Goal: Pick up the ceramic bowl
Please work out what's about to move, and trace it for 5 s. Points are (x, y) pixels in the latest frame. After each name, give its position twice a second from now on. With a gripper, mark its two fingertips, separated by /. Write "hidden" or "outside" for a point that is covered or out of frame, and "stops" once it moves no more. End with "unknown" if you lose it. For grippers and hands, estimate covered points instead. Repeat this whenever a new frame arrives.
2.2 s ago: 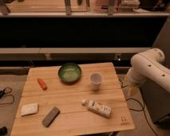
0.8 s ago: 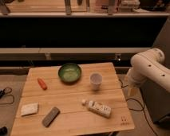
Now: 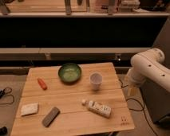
robot's right gripper: (130, 97)/(126, 81) (130, 97)/(126, 81) (125, 94)/(120, 75) (119, 88)/(112, 71) (110, 84)/(102, 68) (106, 81)/(97, 66) (104, 79)/(93, 66) (100, 77)/(89, 65) (98, 77)/(86, 66) (96, 76)/(84, 66) (95, 76)/(81, 68)

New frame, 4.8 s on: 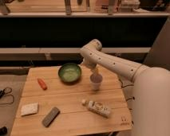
white paper cup: (96, 81) (96, 81) (95, 79) (97, 78) (104, 79) (105, 75) (106, 72) (107, 69) (108, 68) (108, 68) (107, 69)
robot's right gripper: (95, 76)/(82, 67) (94, 77)/(81, 69) (92, 78)/(79, 70) (90, 80)/(76, 74) (89, 80)/(76, 73) (88, 81)/(75, 75) (88, 82)/(74, 76) (86, 81)/(74, 77) (82, 80)/(77, 78) (80, 78)/(79, 77) (79, 75)/(78, 75)

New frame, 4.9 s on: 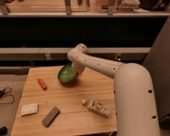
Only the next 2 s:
green ceramic bowl: (69, 73) (68, 73) (67, 72) (66, 71) (65, 71)
white paper cup: (108, 69) (107, 71) (106, 74) (105, 76) (104, 79)
robot's right gripper: (79, 75)/(78, 75) (78, 72)/(77, 72) (78, 71)/(77, 71) (77, 71)/(76, 71) (76, 70)/(75, 70)

